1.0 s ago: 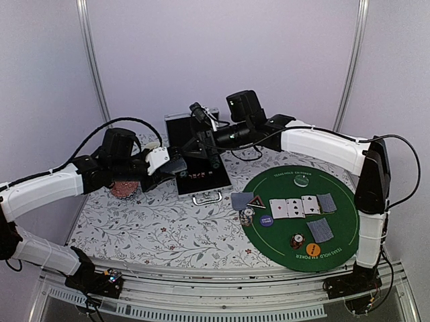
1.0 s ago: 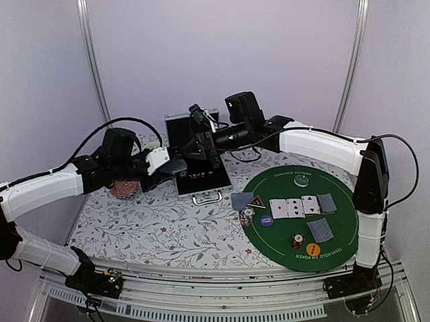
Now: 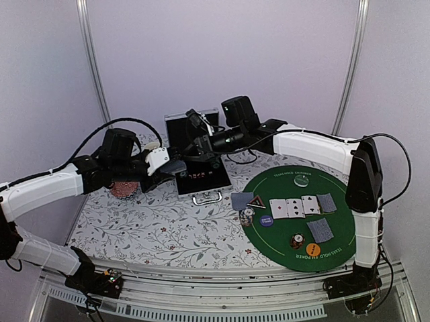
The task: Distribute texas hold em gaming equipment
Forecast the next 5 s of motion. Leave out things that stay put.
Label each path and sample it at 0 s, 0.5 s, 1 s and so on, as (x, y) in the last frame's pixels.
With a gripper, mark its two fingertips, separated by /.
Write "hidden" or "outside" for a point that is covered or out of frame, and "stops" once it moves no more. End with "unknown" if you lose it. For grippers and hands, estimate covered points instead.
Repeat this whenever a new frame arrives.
blue-backed playing card: (173, 165) (173, 163) (173, 163) (173, 164) (178, 160) (201, 147) (300, 146) (344, 191) (342, 198) stops
robot's right gripper: (180, 158)/(181, 158) (199, 145)/(199, 145) (189, 153)/(195, 153) (182, 157)/(185, 157) (184, 157)/(185, 157) (208, 141)/(208, 141) (313, 146)/(314, 147) (352, 191)/(352, 191) (350, 199)/(350, 199) (348, 203)/(348, 203) (347, 201)/(350, 207)

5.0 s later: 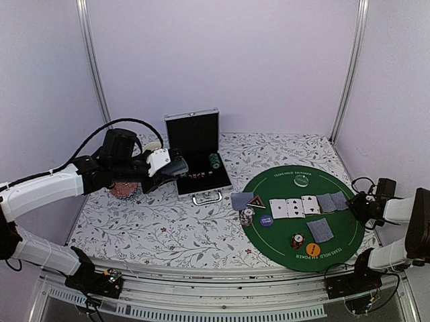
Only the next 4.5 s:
blue-backed card deck: (174, 168) (188, 192) (203, 228) (204, 244) stops
robot's left gripper: (174, 168)/(177, 178) (194, 193)/(193, 204) (206, 234)/(203, 243) (205, 242)/(201, 255) (208, 235)/(200, 258) (208, 225)/(199, 253) (159, 136)/(177, 152) (91, 157)/(115, 153) (91, 171)/(114, 167) (95, 167)/(118, 166)
robot's right gripper: (347, 201)/(350, 207) (349, 190)/(356, 200) (349, 184)/(356, 194) (348, 183)/(356, 192) (348, 181)/(357, 192) (347, 171)/(360, 185) (336, 159)/(352, 167) (334, 160)/(353, 164) (329, 164)/(348, 165) (324, 168)/(343, 164)

